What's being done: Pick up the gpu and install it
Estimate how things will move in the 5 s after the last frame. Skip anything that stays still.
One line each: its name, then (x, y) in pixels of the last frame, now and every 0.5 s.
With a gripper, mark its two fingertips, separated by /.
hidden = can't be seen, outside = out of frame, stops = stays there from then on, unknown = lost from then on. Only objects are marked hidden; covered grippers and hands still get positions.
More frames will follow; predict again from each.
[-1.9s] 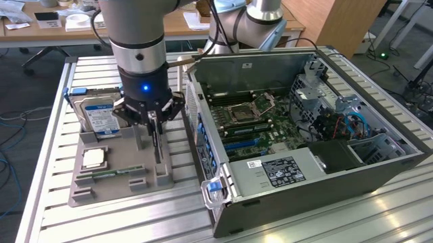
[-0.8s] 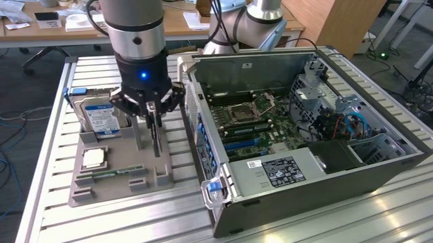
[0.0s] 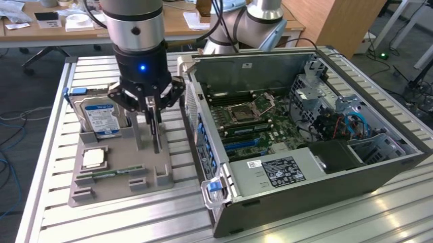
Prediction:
graphics card: (154, 125) (153, 123) (153, 120) (153, 118) (152, 115) (152, 113) (152, 112) (152, 111) stops
gripper: (158, 121)/(150, 122) (158, 119)/(150, 120) (158, 117)/(149, 118) (157, 114)/(149, 115) (157, 112)/(149, 113) (157, 110)/(148, 111) (157, 107)/(148, 108) (156, 106)/(148, 107) stops

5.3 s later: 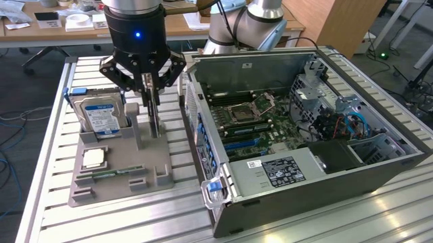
graphics card: (152, 107) (152, 107) (152, 106) (151, 103) (151, 99) (150, 96) stops
gripper: (156, 104)/(147, 105) (156, 104)/(147, 105) (156, 103)/(147, 104) (156, 99)/(147, 100) (155, 95)/(146, 96) (155, 91)/(145, 92) stops

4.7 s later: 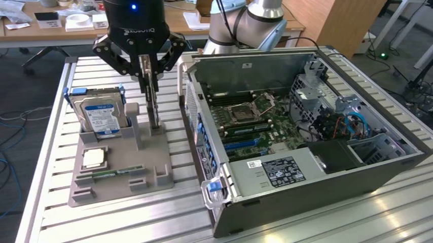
graphics card: (150, 95) (150, 93) (150, 92) (150, 92) (154, 92) (160, 91) (166, 90) (173, 90) (181, 89) (188, 88) (197, 87)
gripper: (155, 90)/(145, 91) (154, 89)/(145, 90) (154, 88)/(145, 89) (154, 88)/(145, 89) (157, 88)/(147, 89) (162, 87)/(153, 88) (169, 87)/(159, 88) (175, 86)/(166, 87) (182, 85)/(173, 86) (189, 85)/(180, 85) (197, 84)/(188, 85)

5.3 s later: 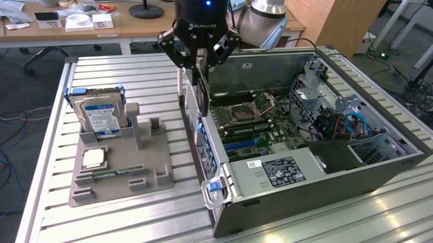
graphics card: (202, 86) (211, 85) (226, 84) (247, 81) (257, 80) (265, 79) (273, 78) (281, 78) (288, 77) (295, 76) (302, 75)
gripper: (202, 83)/(193, 84) (211, 82)/(202, 83) (225, 81)/(217, 82) (248, 78)/(240, 79) (256, 78)/(248, 78) (264, 77)/(257, 77) (273, 76)/(266, 77) (281, 75)/(274, 76) (290, 74)/(283, 75) (299, 73)/(293, 74) (307, 72)/(301, 73)

